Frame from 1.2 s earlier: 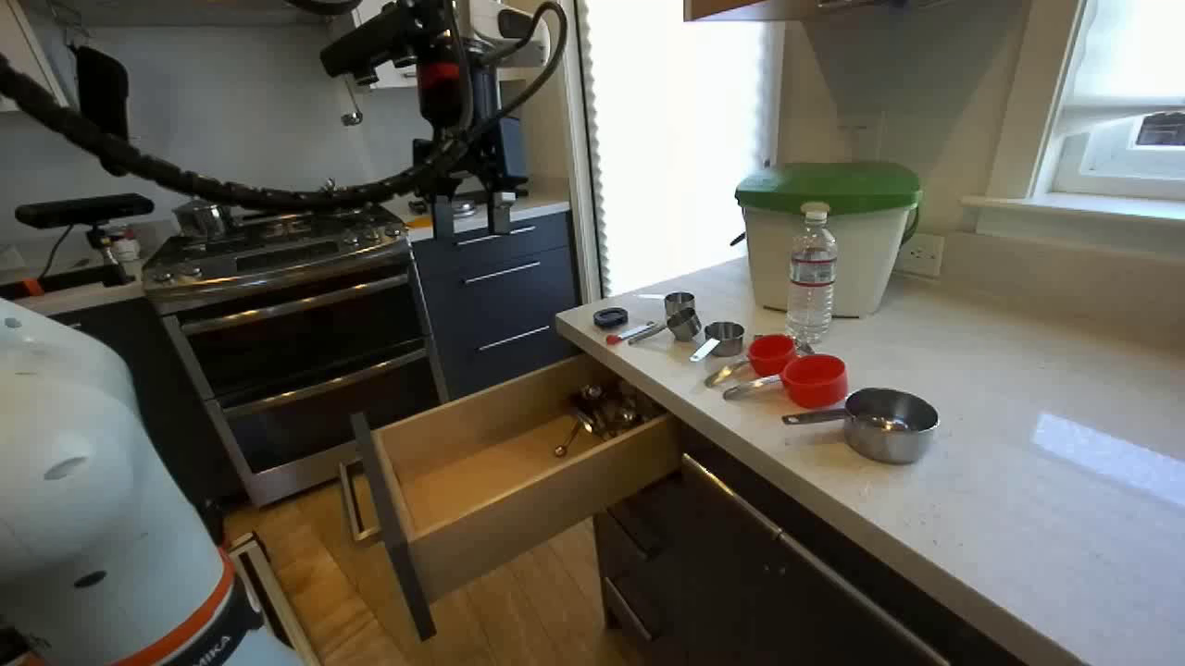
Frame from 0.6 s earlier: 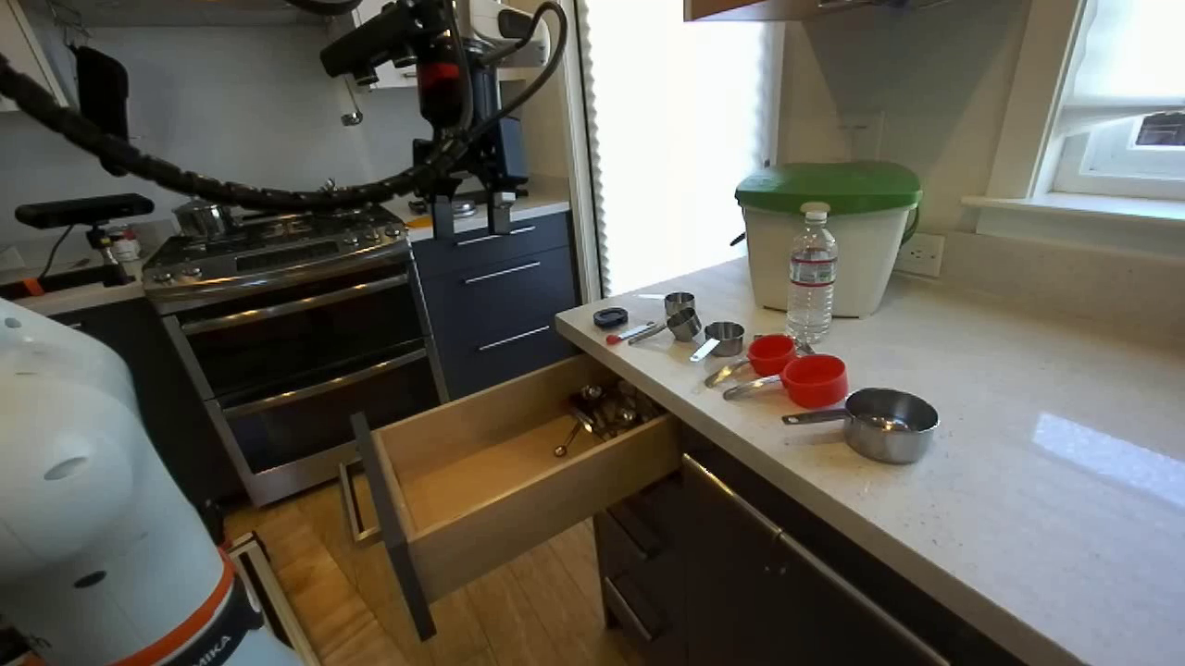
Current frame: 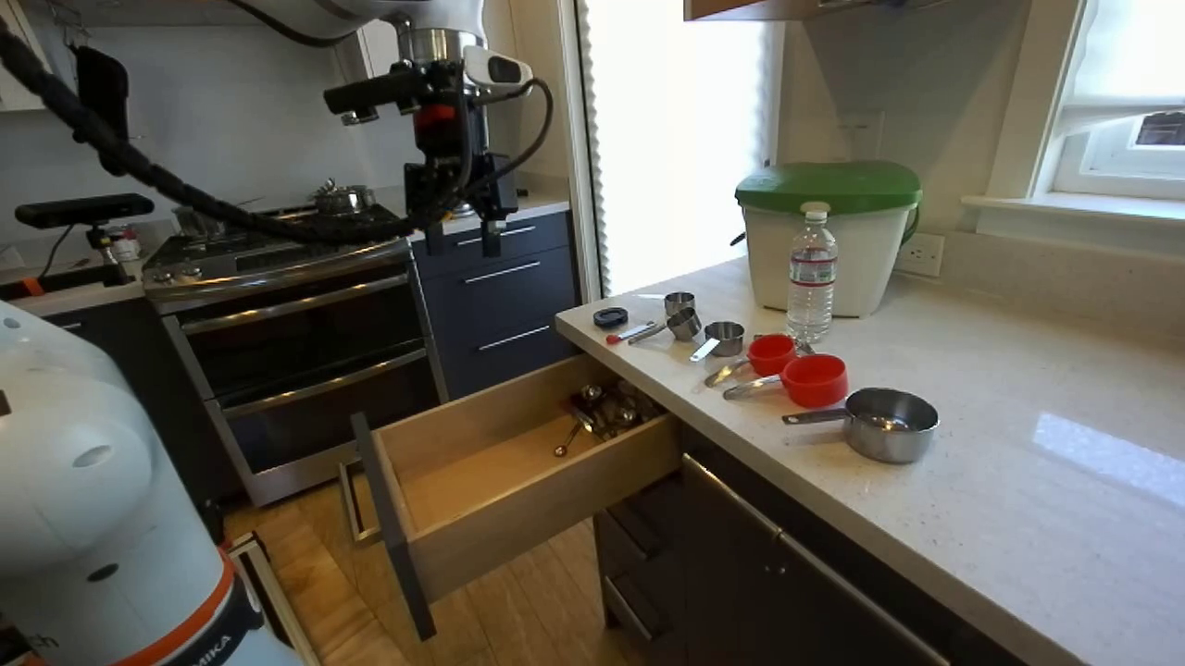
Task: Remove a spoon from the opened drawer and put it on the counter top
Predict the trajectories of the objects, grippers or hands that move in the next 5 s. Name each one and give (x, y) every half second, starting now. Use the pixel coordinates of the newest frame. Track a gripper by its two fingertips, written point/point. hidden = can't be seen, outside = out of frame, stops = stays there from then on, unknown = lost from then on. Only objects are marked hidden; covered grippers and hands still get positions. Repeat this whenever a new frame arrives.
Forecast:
gripper: (494, 257)/(442, 257) (515, 319)/(466, 311) (540, 375)/(494, 364) (538, 411)/(493, 400) (540, 412)/(495, 401) (554, 430)/(510, 419) (562, 444)/(524, 434) (567, 446)/(554, 443) (576, 451)/(555, 446) (570, 448)/(558, 446) (566, 449)/(554, 447)

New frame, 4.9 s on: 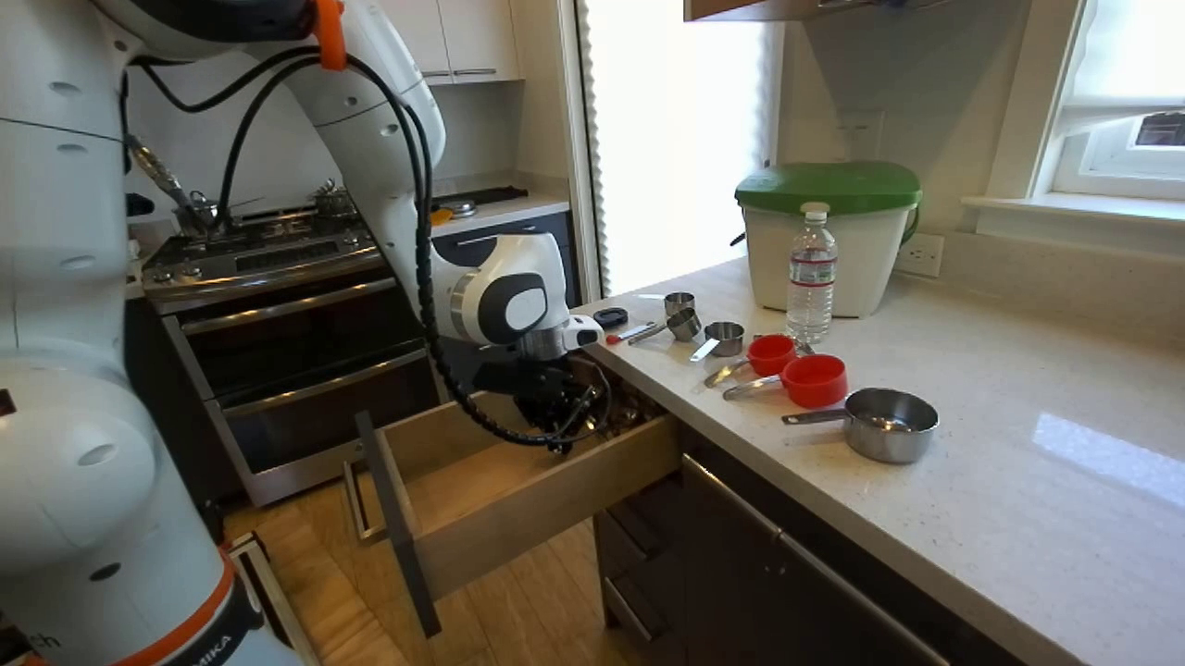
small metal measuring spoon: (570, 437) (553, 397) (546, 352) (571, 304) (599, 306) (617, 317) (625, 324) stops
gripper: (567, 450)/(555, 448) (551, 423)/(538, 421) (536, 358)/(523, 355) (555, 313)/(545, 309) (588, 318)/(581, 313) (603, 329)/(597, 324) (608, 330)/(603, 325) (617, 333)/(612, 329) (622, 328)/(608, 316) (621, 309)/(597, 296) (590, 303)/(550, 295)

